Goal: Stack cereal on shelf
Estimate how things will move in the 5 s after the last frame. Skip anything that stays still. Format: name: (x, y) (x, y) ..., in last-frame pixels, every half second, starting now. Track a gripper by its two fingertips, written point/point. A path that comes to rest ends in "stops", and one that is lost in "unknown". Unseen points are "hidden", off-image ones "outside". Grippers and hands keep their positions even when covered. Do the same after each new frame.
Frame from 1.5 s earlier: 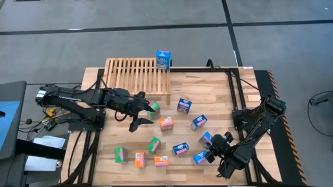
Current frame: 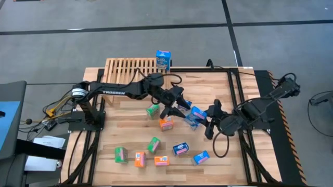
light blue cereal box: (196, 117) (195, 116) (194, 115) (193, 114) (193, 114) (192, 114) (191, 114) (189, 107) (177, 77) (165, 62) (164, 64)
robot's left gripper: (190, 109)/(186, 117) (191, 107)/(187, 115) (191, 105)/(187, 114) (190, 105)/(187, 114) (191, 107)/(188, 116) (191, 107)/(188, 116) (191, 109)/(188, 115) (190, 105)/(188, 110) (173, 65)/(172, 71) (160, 57)/(160, 63) (159, 60)/(160, 65)
robot's right gripper: (195, 119)/(197, 113) (194, 117)/(196, 111) (194, 117)/(196, 112) (193, 117)/(195, 112) (192, 117)/(194, 111) (192, 116)/(193, 111) (191, 116)/(193, 111) (192, 118)/(195, 109) (203, 113)/(207, 103) (203, 110)/(207, 101) (202, 107)/(206, 98)

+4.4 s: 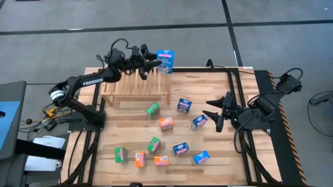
light blue cereal box: (165, 62) (164, 64) (163, 65) (163, 65) (161, 65) (163, 65) (164, 66) (165, 67) (163, 66) stops
robot's left gripper: (162, 56)/(162, 62) (159, 61)/(160, 66) (162, 63)/(163, 68) (161, 62)/(160, 67) (158, 61)/(158, 66) (159, 61)/(160, 66) (163, 63)/(163, 68) stops
robot's right gripper: (203, 111)/(207, 102) (202, 107)/(206, 99) (202, 107)/(206, 98) (201, 105)/(206, 97) (200, 103)/(205, 95) (201, 103)/(206, 95) (201, 103)/(206, 95) (201, 102)/(206, 95) (200, 99)/(206, 92) stops

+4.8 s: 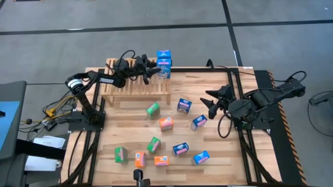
robot's left gripper: (161, 64)/(161, 69) (161, 65)/(161, 70) (161, 66)/(161, 71) (161, 65)/(161, 70) (160, 65)/(161, 72) (157, 64)/(157, 72) (153, 68)/(153, 75) (139, 66)/(141, 74) (133, 66)/(135, 75) stops
robot's right gripper: (200, 98)/(206, 91) (200, 98)/(206, 91) (200, 98)/(206, 91) (200, 98)/(206, 91) (200, 98)/(206, 91) (200, 97)/(206, 90) (184, 95)/(190, 88) (173, 83)/(178, 77) (168, 81)/(171, 77) (166, 79)/(168, 76) (165, 75)/(166, 72)

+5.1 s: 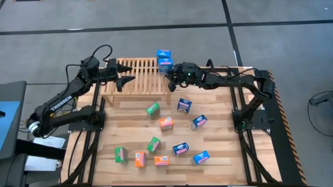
robot's left gripper: (133, 68)/(135, 76) (132, 67)/(135, 75) (131, 67)/(135, 75) (131, 68)/(135, 75) (131, 68)/(135, 75) (130, 67)/(134, 73) (131, 68)/(135, 74) (143, 88)/(143, 97) (154, 103)/(153, 114) (159, 121)/(155, 133) (163, 115)/(162, 128)
robot's right gripper: (165, 75)/(167, 73) (164, 75)/(166, 72) (166, 73)/(168, 70) (173, 74)/(175, 70) (171, 73)/(173, 70) (170, 71)/(172, 68) (171, 69)/(173, 65) (187, 80)/(188, 77) (196, 110)/(197, 107) (219, 149)/(219, 146) (219, 163)/(221, 153)

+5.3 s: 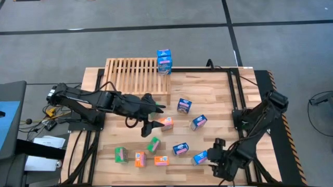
light blue cereal box: (200, 158) (200, 157) (199, 158) (197, 159) (194, 159) (193, 159) (193, 159) (192, 159) (190, 160) stops
robot's left gripper: (164, 112)/(165, 125) (169, 113)/(171, 125) (173, 115)/(175, 126) (174, 112)/(177, 122) (174, 112)/(177, 123) (174, 112)/(177, 123) (174, 113)/(177, 124) (174, 118)/(176, 129) (174, 119)/(176, 130) (174, 119)/(175, 130) (171, 130)/(171, 142)
robot's right gripper: (209, 165)/(211, 152) (207, 163)/(207, 151) (203, 163)/(201, 151) (200, 163)/(195, 152) (198, 160)/(193, 151) (197, 159)/(194, 154) (197, 157)/(196, 153) (199, 161)/(191, 151) (198, 162)/(189, 153) (197, 161)/(188, 152) (203, 157)/(193, 150)

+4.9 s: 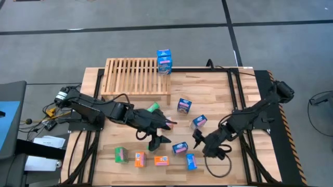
light blue cereal box: (191, 162) (191, 163) (191, 165) (189, 165) (186, 165) (182, 165) (181, 166) (180, 167) (182, 168) (186, 164) (191, 154)
dark blue cereal box: (180, 149) (180, 149) (180, 149) (180, 149) (180, 149) (180, 149) (180, 149) (180, 149) (180, 149) (177, 145) (171, 136)
robot's left gripper: (171, 129)/(172, 141) (168, 137)/(168, 149) (167, 139)/(167, 152) (167, 139)/(166, 152) (164, 139)/(164, 152) (158, 146)/(159, 159) (154, 152)/(154, 165) (152, 154)/(152, 168) (152, 153)/(152, 167) (152, 153)/(151, 167) (153, 150)/(153, 164)
robot's right gripper: (204, 157)/(194, 148) (198, 162)/(187, 156) (196, 162)/(185, 160) (195, 162)/(184, 158) (201, 175)/(195, 164) (195, 171)/(191, 159) (191, 169)/(190, 161) (190, 170)/(190, 169) (188, 174)/(188, 174) (197, 169)/(197, 169) (198, 159)/(198, 158)

